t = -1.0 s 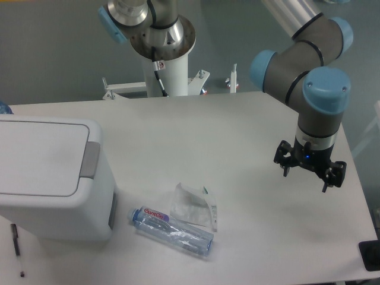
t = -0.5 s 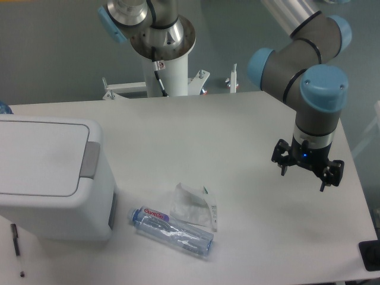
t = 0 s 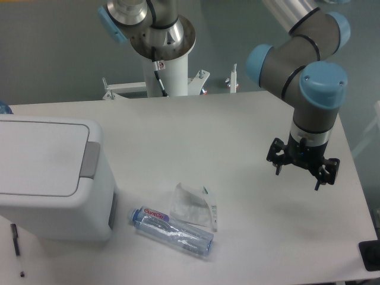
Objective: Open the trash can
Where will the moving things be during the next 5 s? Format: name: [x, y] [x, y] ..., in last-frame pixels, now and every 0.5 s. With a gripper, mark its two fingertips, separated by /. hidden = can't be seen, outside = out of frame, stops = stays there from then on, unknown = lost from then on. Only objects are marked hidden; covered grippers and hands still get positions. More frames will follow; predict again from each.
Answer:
gripper: [319, 191]/[281, 177] [302, 197]/[264, 187] [290, 207]/[250, 200] [249, 209]/[204, 202] [189, 195]/[141, 182] [149, 177]/[101, 164] [139, 182]/[93, 169] [139, 184]/[93, 172] stops

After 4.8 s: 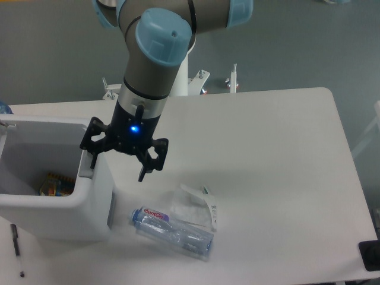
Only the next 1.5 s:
gripper: [137, 185]/[92, 173] [154, 190]/[106, 178] [230, 187]/[185, 180] [271, 203]/[228, 194]

